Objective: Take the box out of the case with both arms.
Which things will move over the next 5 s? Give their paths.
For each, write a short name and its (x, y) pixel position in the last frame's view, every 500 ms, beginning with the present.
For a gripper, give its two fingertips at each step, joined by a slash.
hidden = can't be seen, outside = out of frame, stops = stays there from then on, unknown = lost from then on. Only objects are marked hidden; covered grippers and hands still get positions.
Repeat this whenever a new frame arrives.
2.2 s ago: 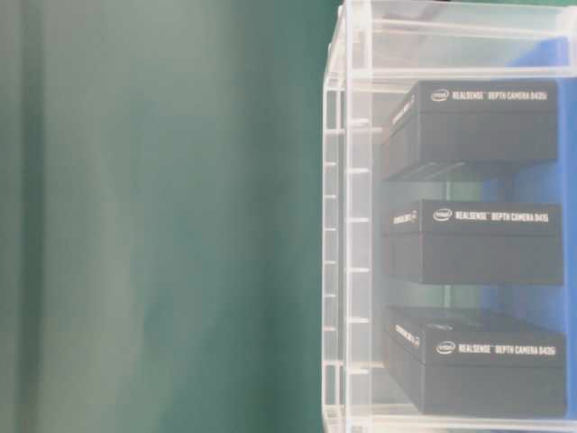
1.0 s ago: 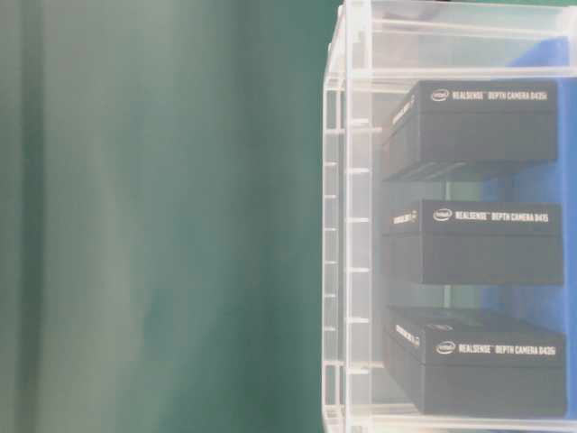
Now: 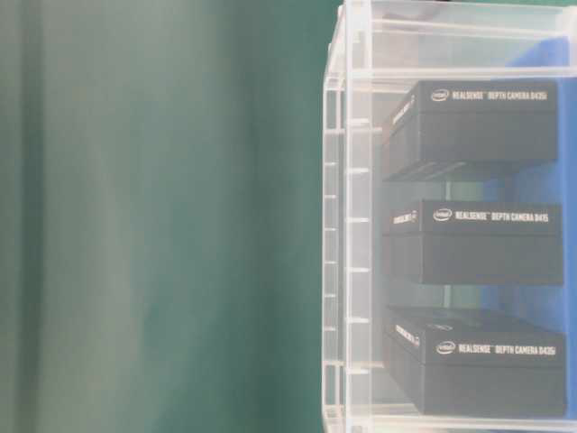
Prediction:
left gripper: outside outside outside outside outside outside outside outside (196, 409)/(200, 431) (211, 344)/(217, 419) (229, 314)/(234, 396)
right gripper: outside outside outside outside outside outside outside (223, 19)/(232, 1) (233, 102)/(242, 21) (248, 156)/(258, 76) (255, 174)/(266, 94)

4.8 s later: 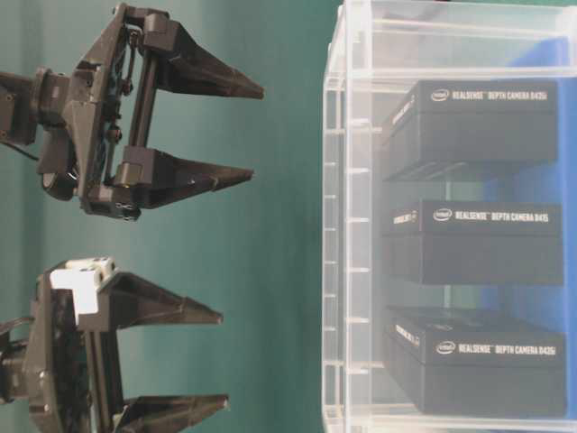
left gripper: (222, 318)/(227, 401) (239, 307)/(242, 390) (244, 305)/(247, 388) (244, 305)/(247, 388) (244, 305)/(247, 388) (244, 304)/(247, 387) (244, 304)/(247, 387) (255, 299)/(259, 381) (324, 302)/(327, 384) (382, 307)/(385, 388) (411, 308)/(414, 389)
right gripper: (253, 174)/(264, 93) (257, 175)/(268, 95) (261, 179)/(270, 98) (261, 180)/(271, 100) (261, 180)/(271, 100) (261, 180)/(271, 100) (261, 180)/(271, 100) (268, 176)/(278, 96) (329, 177)/(335, 97) (378, 177)/(382, 101) (398, 179)/(402, 108)

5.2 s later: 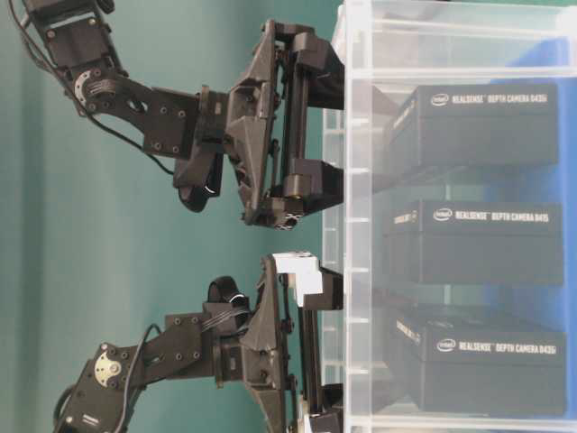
black RealSense D435i box: (470, 133) (470, 131) (471, 130) (471, 130) (432, 117) (332, 127) (232, 139) (205, 137) (201, 133) stops
black RealSense D435i box: (472, 358) (472, 359) (472, 359) (472, 359) (432, 365) (311, 357) (190, 349) (164, 347) stops
left gripper: (417, 308)/(420, 389) (417, 312)/(420, 386) (417, 316)/(420, 384) (417, 316)/(420, 384) (372, 321)/(372, 391) (263, 312)/(266, 383) (152, 302)/(159, 375) (132, 297)/(139, 370) stops
right gripper: (401, 181)/(406, 111) (410, 175)/(415, 107) (417, 170)/(422, 105) (417, 170)/(422, 105) (376, 165)/(381, 98) (284, 172)/(291, 105) (192, 178)/(200, 112) (167, 177)/(176, 111) (164, 175)/(173, 107) stops

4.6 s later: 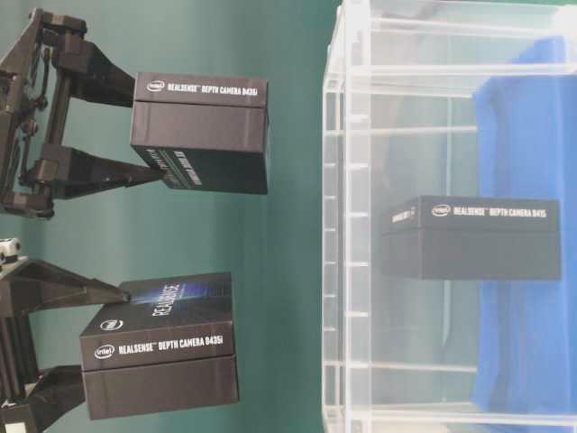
black RealSense D435i box: (201, 133) (201, 133) (201, 133) (201, 133) (198, 126) (181, 104) (160, 74) (143, 59) (144, 63) (175, 61) (216, 65)
black RealSense D435i box: (162, 346) (162, 346) (163, 346) (163, 346) (162, 348) (145, 366) (120, 401) (108, 426) (122, 427) (166, 427) (227, 431)
left gripper: (129, 296)/(136, 368) (130, 296)/(136, 368) (130, 296)/(136, 368) (130, 296)/(136, 368) (128, 294)/(135, 370) (108, 298)/(116, 390) (70, 324)/(77, 416) (50, 346)/(57, 431) (65, 348)/(73, 431) (97, 358)/(104, 431) (146, 376)/(146, 431)
right gripper: (164, 174)/(173, 106) (164, 174)/(173, 106) (164, 174)/(173, 106) (164, 174)/(173, 106) (159, 171)/(170, 101) (136, 164)/(150, 82) (97, 137)/(116, 44) (72, 120)/(94, 22) (79, 123)/(101, 25) (109, 125)/(131, 24) (146, 133)/(168, 29)

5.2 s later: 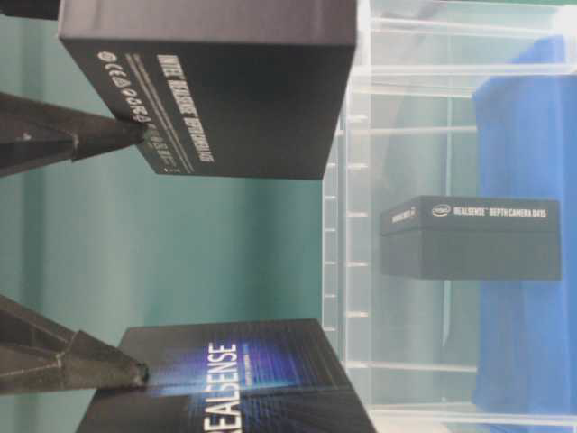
black RealSense D435i box: (216, 64) (222, 62) (462, 23) (556, 56) (575, 76) (575, 92) (575, 109) stops
black RealSense D435i box: (227, 431) (225, 431) (476, 431) (559, 431) (575, 430) (575, 425) (575, 421) stops
left gripper: (147, 375)/(147, 431) (144, 362)/(149, 431) (368, 359)/(370, 431) (539, 365)/(539, 431) (543, 362)/(540, 431) (498, 356)/(492, 431) (454, 350)/(444, 431) (201, 364)/(196, 431) (115, 370)/(113, 431) outside outside
right gripper: (146, 133)/(168, 28) (151, 132)/(172, 27) (352, 92)/(373, 0) (536, 105)/(540, 0) (533, 112)/(542, 0) (476, 118)/(497, 0) (419, 123)/(452, 0) (209, 131)/(247, 9) (136, 126)/(169, 9) outside outside

